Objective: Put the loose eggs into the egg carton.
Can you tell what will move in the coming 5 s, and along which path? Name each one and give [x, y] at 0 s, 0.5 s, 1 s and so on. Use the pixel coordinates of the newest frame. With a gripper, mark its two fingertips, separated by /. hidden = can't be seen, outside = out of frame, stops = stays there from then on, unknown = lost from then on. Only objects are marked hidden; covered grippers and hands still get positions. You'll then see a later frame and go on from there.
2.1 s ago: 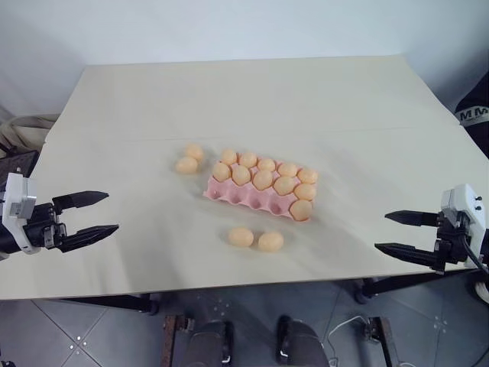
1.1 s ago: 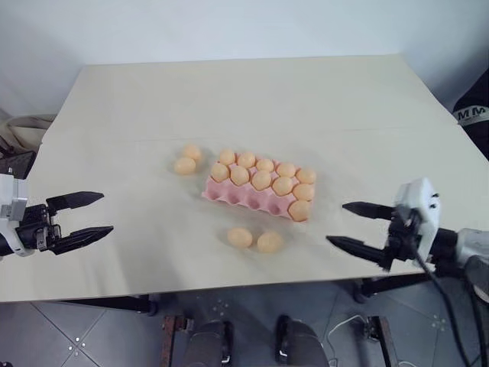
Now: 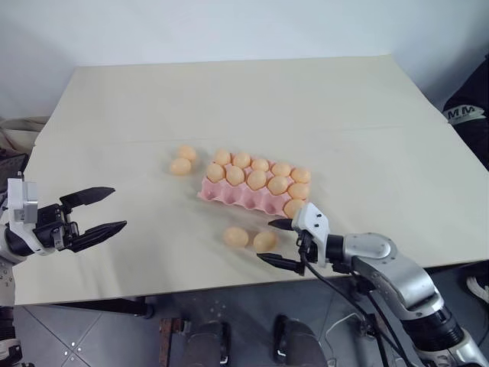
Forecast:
beige egg: [265, 242] [264, 242] [264, 240] [280, 183] [271, 194] [270, 197] [268, 201] [267, 202] stops
beige egg: [236, 237] [234, 238] [235, 238] [234, 238] [232, 239] [231, 240] [230, 240] [230, 240] [227, 241] stops
beige egg: [180, 167] [176, 167] [177, 167] [176, 167] [175, 168] [173, 168] [171, 169] [171, 169] [167, 170] stops
beige egg: [186, 154] [183, 155] [184, 155] [183, 155] [181, 155] [179, 156] [177, 157] [177, 157] [173, 158] stops
left gripper: [115, 190]/[127, 222] [116, 192]/[128, 224] [115, 190]/[129, 222] [115, 190]/[130, 222] [118, 185]/[132, 219] [117, 184]/[132, 217] [117, 182]/[133, 215] [118, 183]/[133, 215] [115, 190]/[130, 221] [120, 203]/[132, 239] [130, 217]/[137, 257]
right gripper: [267, 223]/[256, 254] [267, 222]/[257, 253] [262, 230]/[256, 248] [283, 173]/[271, 191] [272, 183]/[261, 200] [271, 193]/[262, 215] [271, 209]/[263, 240] [256, 222]/[247, 258] [234, 221]/[223, 254] [228, 223]/[218, 256] [225, 223]/[215, 256]

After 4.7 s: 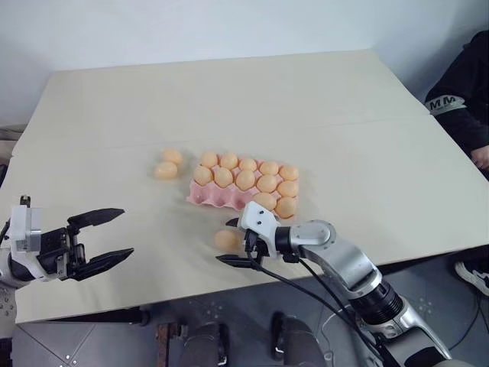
beige egg: [227, 240] [225, 240] [227, 226] [233, 204] [240, 185] [238, 194] [241, 199] [240, 199] [241, 198] [244, 196] [246, 196]
left gripper: [125, 211]/[134, 249] [133, 221]/[139, 262] [138, 222]/[143, 264] [145, 221]/[149, 264] [150, 216]/[155, 257] [148, 212]/[156, 252] [141, 200]/[155, 236] [108, 184]/[140, 203] [109, 178]/[146, 188] [133, 178]/[167, 185] [152, 173]/[184, 179]
right gripper: [225, 224]/[215, 257] [225, 222]/[215, 255] [230, 214]/[218, 238] [239, 196]/[226, 213] [246, 178]/[232, 195] [240, 179]/[227, 203] [255, 168]/[243, 201] [324, 176]/[313, 211] [359, 179]/[347, 214] [370, 179]/[359, 212] [375, 181]/[362, 215]

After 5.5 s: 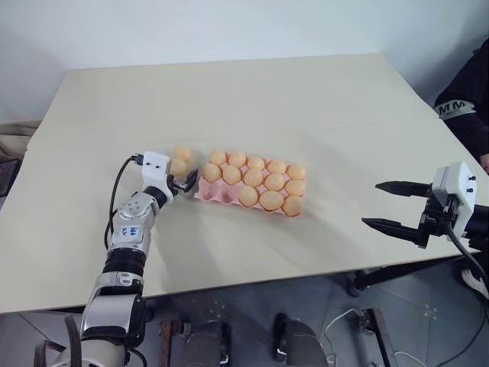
beige egg: [176, 167] [174, 168] [186, 171] [225, 187] stops
left gripper: [167, 164]/[198, 169] [168, 161]/[193, 169] [183, 161]/[202, 175] [222, 177]/[238, 194] [200, 160]/[220, 179] [164, 151]/[191, 170] [109, 181]/[146, 190] [121, 174]/[155, 185] [145, 156]/[174, 167] [165, 144]/[190, 154] [173, 143]/[196, 152]
right gripper: [374, 186]/[361, 219] [376, 182]/[361, 215] [377, 180]/[361, 213] [382, 188]/[363, 221] [382, 186]/[363, 218] [379, 183]/[362, 216] [368, 178]/[355, 211] [360, 176]/[349, 209] [357, 176]/[346, 209] [358, 180]/[346, 212] [361, 182]/[347, 214]

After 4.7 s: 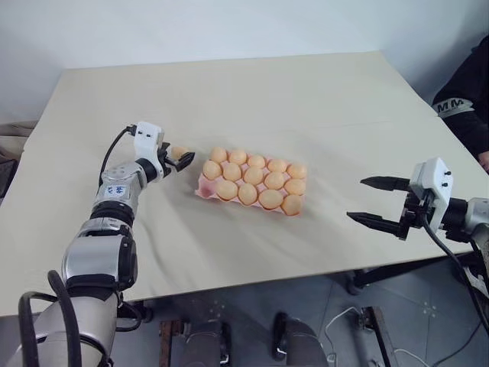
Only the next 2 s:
beige egg: [180, 155] [183, 152] [189, 141] [198, 164] [206, 183]
left gripper: [170, 143]/[195, 152] [175, 143]/[197, 152] [182, 133]/[203, 145] [193, 152]/[210, 170] [202, 167]/[215, 190]

